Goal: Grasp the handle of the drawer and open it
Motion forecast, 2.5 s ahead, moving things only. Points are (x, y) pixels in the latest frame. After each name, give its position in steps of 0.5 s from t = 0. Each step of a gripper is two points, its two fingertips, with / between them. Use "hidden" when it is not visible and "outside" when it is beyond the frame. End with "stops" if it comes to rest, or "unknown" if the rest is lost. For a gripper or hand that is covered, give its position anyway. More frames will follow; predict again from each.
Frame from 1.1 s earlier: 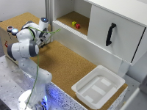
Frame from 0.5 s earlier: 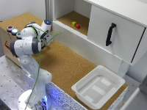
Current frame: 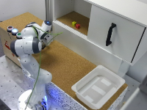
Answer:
wooden drawer with black handle: (28, 37) (29, 37) (30, 38) (33, 41) (37, 43) (40, 46)
gripper: (44, 43)/(40, 39) (43, 42)/(41, 41) (44, 43)/(43, 42) (49, 46)/(48, 45) (53, 48)/(52, 47) (57, 51)/(56, 49)

